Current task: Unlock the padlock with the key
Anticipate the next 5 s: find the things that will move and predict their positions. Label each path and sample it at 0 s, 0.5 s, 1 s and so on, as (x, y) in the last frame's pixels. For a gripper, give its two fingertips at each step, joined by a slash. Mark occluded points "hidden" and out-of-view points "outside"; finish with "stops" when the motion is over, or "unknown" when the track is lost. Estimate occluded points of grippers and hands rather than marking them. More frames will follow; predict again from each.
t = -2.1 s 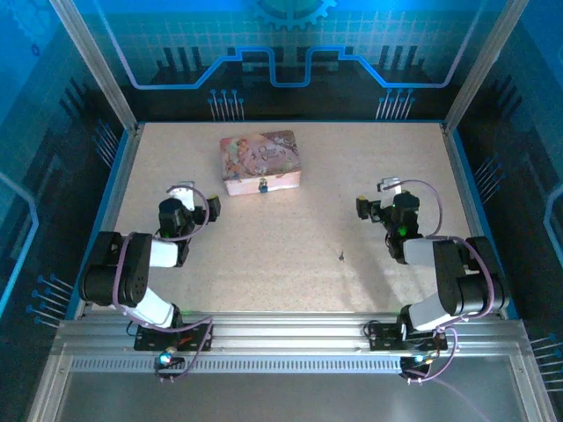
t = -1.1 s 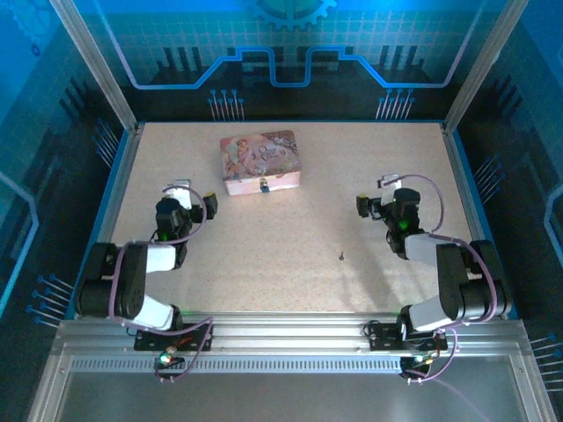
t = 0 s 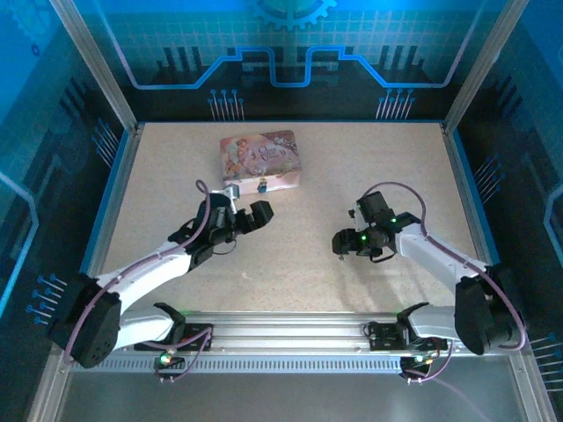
small metal key: (341, 257) (341, 257) (341, 257) (341, 257) (341, 257) (340, 255) (335, 229) (324, 205) (313, 198) (309, 199) (308, 198)
robot's left gripper: (248, 218)/(270, 209) (259, 219)/(280, 210) (258, 219)/(280, 210) (258, 219)/(280, 210) (258, 218)/(280, 210) (258, 219)/(280, 210) (264, 213)/(282, 202) (291, 196)/(303, 189) (306, 194)/(313, 190) stops
robot's right gripper: (336, 248)/(356, 249) (338, 262)/(349, 262) (338, 259)/(347, 260) (339, 260)/(347, 260) (342, 260)/(346, 260) (343, 258)/(343, 258) (339, 237)/(339, 237) (328, 212)/(328, 212) (313, 199)/(313, 199) (312, 202)/(312, 202) (312, 204)/(312, 204)

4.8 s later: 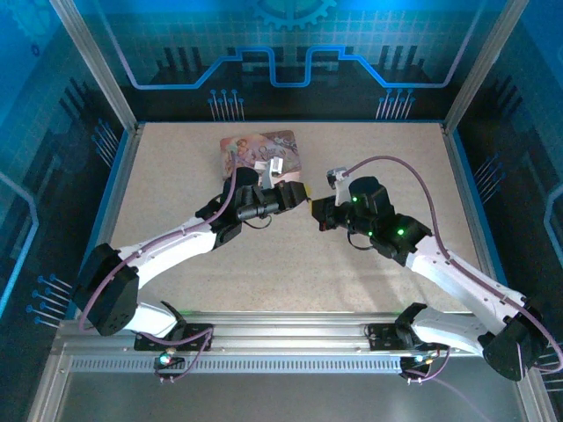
small metal key: (309, 199) (307, 197) (301, 184) (295, 171) (294, 172) (293, 174) (294, 175) (307, 185) (332, 203) (341, 209) (351, 213)
robot's left gripper: (308, 192)/(310, 190) (308, 190)/(309, 190) (294, 164)/(294, 164) (296, 159)/(297, 159) (297, 161)/(298, 161) (297, 161)/(298, 161) (297, 160)/(297, 161) (277, 148)/(293, 155) (274, 151)/(302, 155) (286, 154)/(312, 158) (284, 164)/(310, 171)
robot's right gripper: (312, 203)/(312, 203) (310, 205)/(314, 204) (327, 191)/(341, 189) (309, 183)/(312, 173) (297, 180)/(298, 173) (293, 178)/(294, 176) (295, 177)/(295, 177) (310, 187)/(311, 187) (336, 208)/(336, 208) (348, 218)/(348, 218) (352, 219)/(352, 219)

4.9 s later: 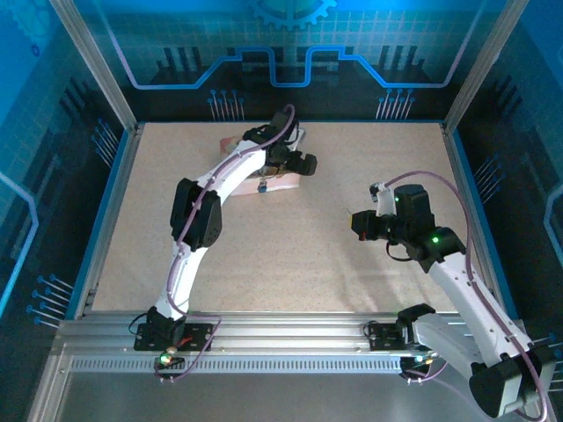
small metal key: (349, 214) (360, 209) (367, 210) (368, 212) (356, 213) (326, 210) (305, 202) (299, 200) stops
pink illustrated tin box: (260, 163) (264, 164) (282, 182) (294, 193) stops
small blue padlock: (262, 186) (267, 188) (274, 206) (279, 217) (280, 217) (280, 217) (280, 218) (280, 218) hidden hidden hidden
robot's left gripper: (284, 164)/(310, 170) (288, 168)/(313, 178) (299, 194)/(325, 208) (307, 205)/(334, 218) (277, 191)/(306, 199) (250, 212)/(273, 213) (260, 209)/(280, 211) (263, 213)/(282, 215) (267, 217)/(282, 219) (271, 216)/(282, 218) (273, 219)/(283, 221)
robot's right gripper: (351, 219)/(351, 219) (361, 216)/(361, 216) (372, 217)/(372, 217) (371, 218)/(371, 218) (358, 219)/(358, 220) (328, 220)/(328, 220) (304, 203)/(304, 203) stops

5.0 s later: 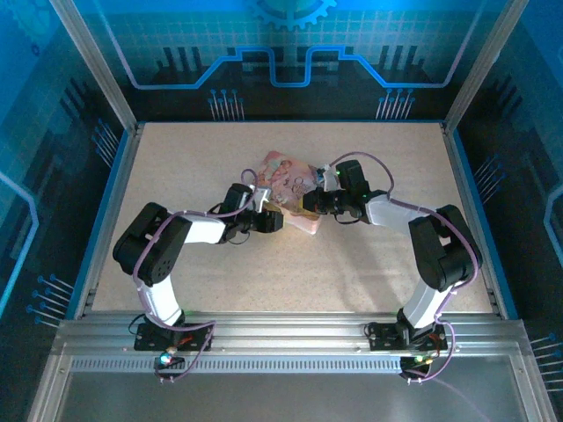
small metal key: (298, 200) (297, 200) (297, 200) (297, 200) (297, 200) (304, 215) (305, 228) stops
robot's left gripper: (273, 219)/(283, 221) (277, 218)/(286, 220) (280, 220)/(287, 222) (280, 219)/(287, 220) (280, 219)/(286, 219) (281, 220)/(286, 220) (286, 222)/(291, 221) stops
robot's right gripper: (301, 204)/(301, 204) (300, 204)/(300, 204) (300, 204)/(300, 204) (300, 203)/(300, 203) (299, 203)/(300, 203) (308, 215)/(308, 215) (306, 234)/(306, 234) (304, 235)/(304, 235) (301, 230)/(302, 230) stops

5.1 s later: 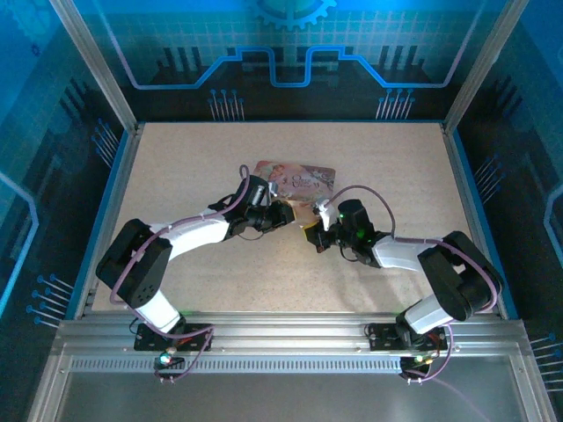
robot's right gripper: (304, 230)/(304, 230) (301, 229)/(302, 229) (300, 227)/(301, 227) (300, 227)/(300, 227) (298, 225)/(298, 225) (298, 222)/(298, 222) stops

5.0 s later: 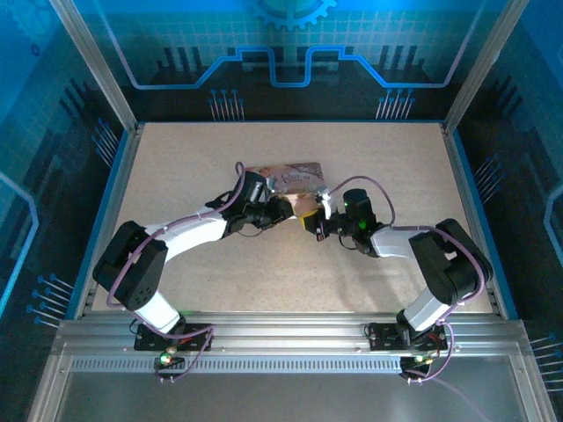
small metal key: (298, 217) (301, 219) (300, 219) (298, 218) (294, 216) (292, 214) (293, 214) (294, 215) (295, 219) (297, 229) (297, 230)
robot's left gripper: (289, 216)/(293, 214) (291, 218)/(295, 215) (291, 217)/(295, 214) (291, 217)/(295, 214) (289, 215)/(293, 212) (286, 211)/(290, 208) (286, 210)/(290, 207) (287, 211)/(291, 209) (291, 217)/(297, 213) (285, 223)/(296, 214) (276, 234)/(287, 225)
robot's right gripper: (300, 218)/(300, 218) (302, 221)/(302, 221) (302, 221)/(302, 221) (302, 219)/(302, 219) (296, 217)/(296, 217) (292, 212)/(292, 212) (291, 211)/(291, 211) (293, 213)/(293, 213) (298, 221)/(298, 221) (300, 230)/(300, 230) (300, 232)/(301, 232)

